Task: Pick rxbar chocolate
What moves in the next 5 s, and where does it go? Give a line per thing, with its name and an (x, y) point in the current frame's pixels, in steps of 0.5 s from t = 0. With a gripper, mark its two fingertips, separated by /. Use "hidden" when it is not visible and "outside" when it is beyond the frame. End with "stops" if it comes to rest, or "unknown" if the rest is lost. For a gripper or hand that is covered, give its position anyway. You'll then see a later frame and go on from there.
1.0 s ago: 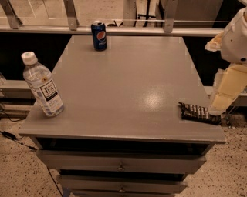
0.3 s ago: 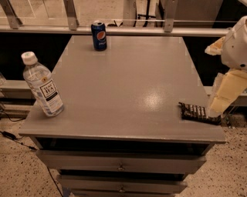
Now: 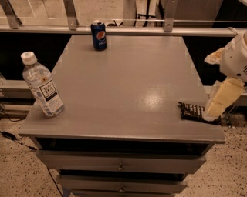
robot gripper: (208, 118)/(206, 60) (201, 123)/(202, 70) (198, 127)/(201, 77) (196, 132)/(202, 82) (193, 125)/(198, 94) (191, 116)/(193, 105) (191, 114)/(192, 109) (191, 100)/(191, 96) (190, 80)/(190, 76) (191, 78)/(191, 75) (192, 95)/(194, 78)

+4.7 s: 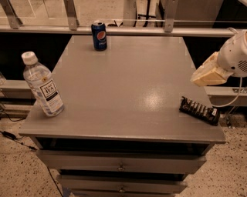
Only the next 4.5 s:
black rxbar chocolate bar: (199, 111) (199, 111) (199, 111) (199, 111) (199, 111) (199, 116) (199, 115) (198, 107) (194, 88) (193, 78)
robot gripper: (193, 82)/(193, 78) (191, 102)/(194, 78) (191, 117)/(196, 81) (191, 128)/(199, 84) (187, 128)/(193, 95) (187, 121)/(190, 102) (187, 117)/(189, 103) (187, 107)/(189, 95) (187, 82)/(187, 79) (188, 72)/(188, 69)

